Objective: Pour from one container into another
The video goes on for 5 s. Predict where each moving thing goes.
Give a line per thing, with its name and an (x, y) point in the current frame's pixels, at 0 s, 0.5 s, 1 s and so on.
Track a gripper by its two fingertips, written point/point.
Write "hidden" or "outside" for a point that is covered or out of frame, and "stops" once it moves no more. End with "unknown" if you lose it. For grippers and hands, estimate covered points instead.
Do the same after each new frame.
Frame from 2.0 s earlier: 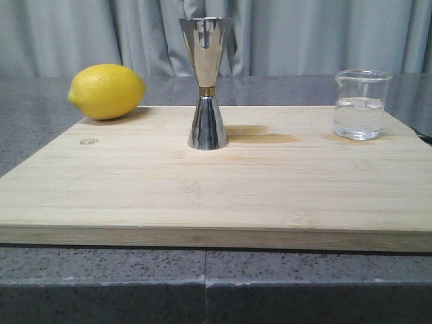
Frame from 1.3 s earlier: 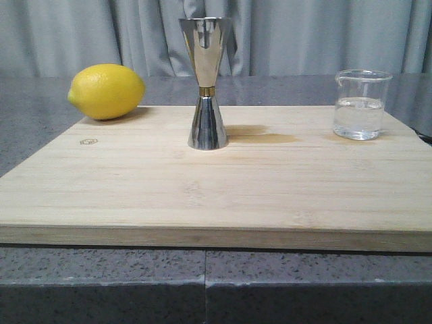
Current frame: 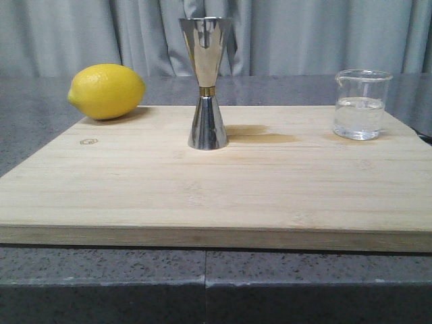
robot's left gripper: outside outside outside outside outside outside outside outside (161, 87)/(179, 95) (206, 86)/(224, 91) (230, 95)/(248, 101)

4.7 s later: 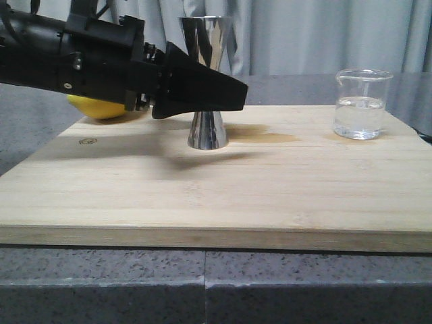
robot's left gripper: (224, 91)/(242, 97) (231, 96)/(248, 102) (236, 96)/(243, 99) stops
robot's right gripper: outside outside outside outside outside outside outside (418, 51)/outside (366, 112)/outside (328, 120)/(387, 111) (332, 121)/(369, 114)

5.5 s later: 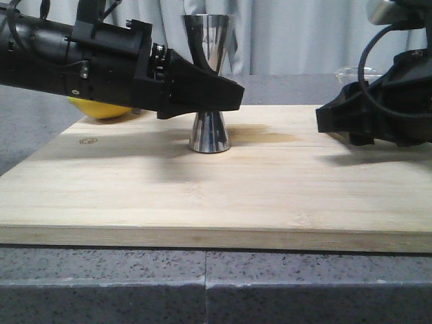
small glass beaker: (360, 103) (322, 53) (275, 11) (259, 5) (248, 5) (248, 3) (247, 2) (247, 2) stops
robot's right gripper: (334, 118)/(365, 112) (299, 72)/(327, 64) (258, 36)/(283, 22) (245, 36)/(265, 14) (239, 41)/(254, 13) (240, 40)/(250, 8) (244, 29)/outside (245, 25)/outside (246, 23)/outside (247, 21)/outside (247, 18)/outside

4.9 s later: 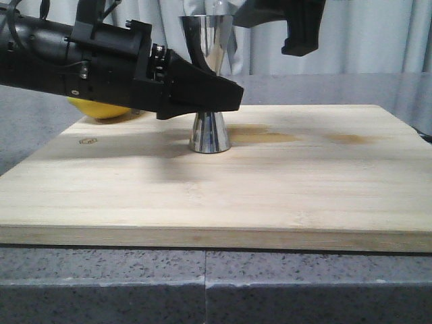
small glass beaker: (250, 0) (250, 0) (251, 0) (250, 0) hidden (359, 13) (377, 51) (359, 97) (362, 101) stops
robot's right gripper: (247, 19)/outside (247, 17)/outside (247, 15)/outside (245, 16)/outside (260, 15)/outside (322, 27)/(350, 16) (352, 75)/(377, 71) (332, 116)/(354, 109) (336, 120)/(357, 111) (341, 82)/(382, 75) outside

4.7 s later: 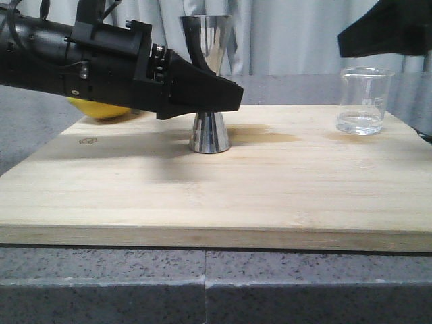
robot's left gripper: (238, 95)/(242, 99) (238, 95)/(242, 99) (238, 95)/(242, 99) (237, 97)/(242, 100) (238, 96)/(242, 100) (238, 96)/(242, 99) (235, 96)/(245, 105) (231, 83)/(247, 95) (203, 78)/(217, 93) (107, 1)/(126, 11) outside
robot's right gripper: (361, 45)/(406, 42) outside outside outside outside outside outside outside outside outside outside

